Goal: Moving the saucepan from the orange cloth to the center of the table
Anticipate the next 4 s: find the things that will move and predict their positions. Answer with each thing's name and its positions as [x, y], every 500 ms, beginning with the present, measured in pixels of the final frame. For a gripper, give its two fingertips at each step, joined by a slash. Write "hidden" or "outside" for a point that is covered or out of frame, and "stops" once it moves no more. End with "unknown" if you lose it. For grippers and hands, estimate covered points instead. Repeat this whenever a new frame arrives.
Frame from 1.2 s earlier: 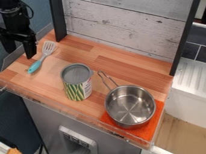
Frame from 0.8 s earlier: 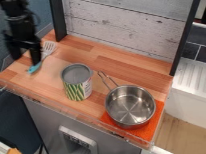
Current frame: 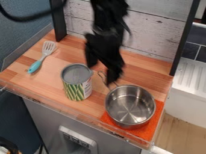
steel saucepan: [129, 105] [129, 105] [129, 105] [126, 101] [116, 83] [95, 50] [74, 48] [74, 56] [75, 60]
green bean can: [77, 82] [77, 82] [77, 82] [77, 82] [77, 82] [74, 80] [60, 74] [50, 76] [51, 77]
black robot gripper: [91, 67]/[110, 84] [123, 99]/[141, 122] [129, 114]/[146, 136] [132, 114]/[141, 126] [127, 96]/[131, 101] [108, 61]/[112, 65] [90, 57]/[93, 60] [87, 61]/[91, 65] [84, 59]/[93, 64]

